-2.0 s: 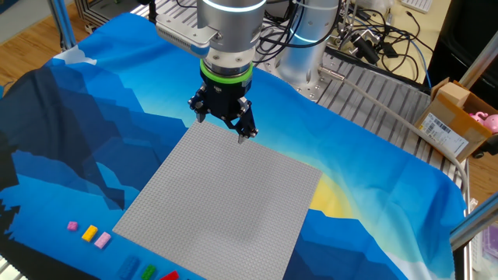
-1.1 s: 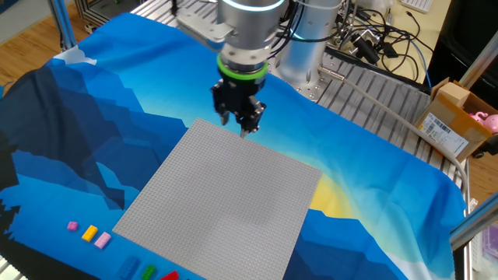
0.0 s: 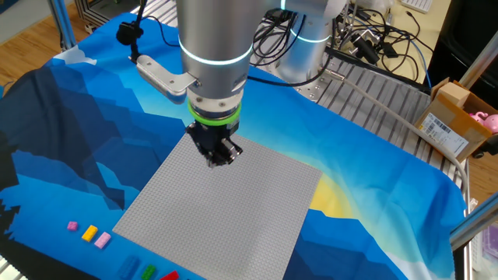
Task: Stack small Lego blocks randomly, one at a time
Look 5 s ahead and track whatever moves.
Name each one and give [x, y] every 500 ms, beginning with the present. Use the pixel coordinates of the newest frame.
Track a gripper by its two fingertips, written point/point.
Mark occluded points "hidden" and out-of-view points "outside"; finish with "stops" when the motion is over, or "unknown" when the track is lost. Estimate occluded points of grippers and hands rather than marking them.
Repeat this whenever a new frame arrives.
gripper: [210, 165]/[210, 165] [189, 178]/[189, 178] [185, 177]/[185, 177] [185, 178]/[185, 178] [184, 178]/[184, 178] [184, 178]/[184, 178] [179, 183]/[178, 183] [163, 213]/[149, 204] [142, 234]/[131, 227] [136, 241]/[120, 232] [135, 248]/[119, 239]

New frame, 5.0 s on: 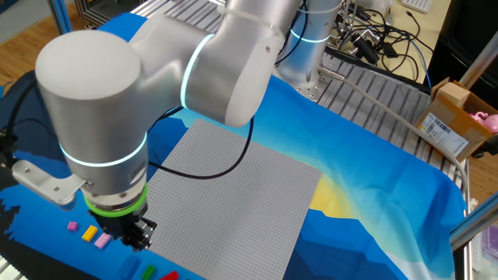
blue Lego brick: [128, 268] [128, 268] [128, 268] [128, 268] [128, 268] [128, 268] [128, 268] [128, 268] [129, 268] [131, 265] [135, 254]
gripper: [135, 246]/[119, 237] [136, 249]/[120, 240] [136, 248]/[122, 240] [131, 249]/[123, 245] [126, 265]/[118, 261] [132, 262]/[124, 258] [132, 266]/[124, 262] [134, 266]/[126, 262] [135, 266]/[127, 262] [133, 266]/[128, 264] [135, 255]/[130, 252]

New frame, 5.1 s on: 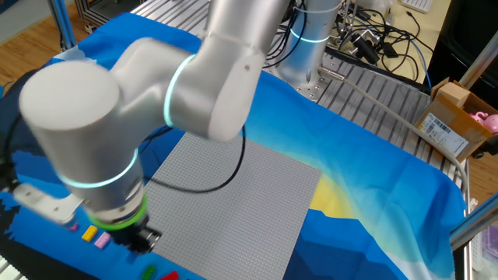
blue Lego brick: [135, 251] [160, 229] [160, 235] [164, 233] [165, 234] stops
gripper: [139, 250]/[134, 247] [162, 227]/[158, 224] [164, 232]/[159, 229] [168, 232]/[163, 230] stops

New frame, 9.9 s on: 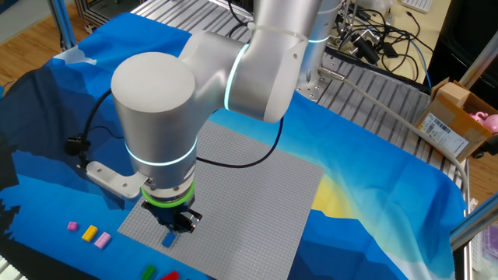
gripper: [175, 230]/[173, 229] [174, 232]/[174, 232] [176, 231]/[176, 231] [178, 229]/[178, 229] [178, 225]/[178, 225] [170, 231]/[170, 231] [170, 229]/[170, 229] [171, 231]/[171, 231] [171, 233]/[171, 233] [167, 240]/[164, 239] [160, 256]/[152, 251]

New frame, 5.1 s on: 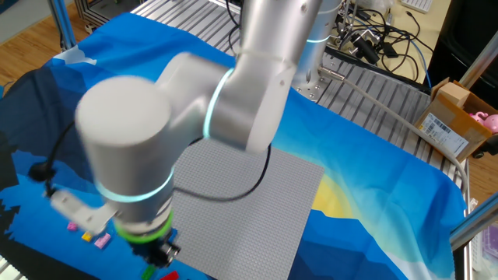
green Lego brick: [149, 273] [149, 273] [149, 273] [149, 271] [162, 244] [176, 224] [178, 222] stops
gripper: [155, 265]/[148, 260] [155, 269]/[147, 264] [154, 272]/[147, 267] [154, 269]/[149, 265] [168, 238]/[163, 235] [181, 220]/[176, 218] stops

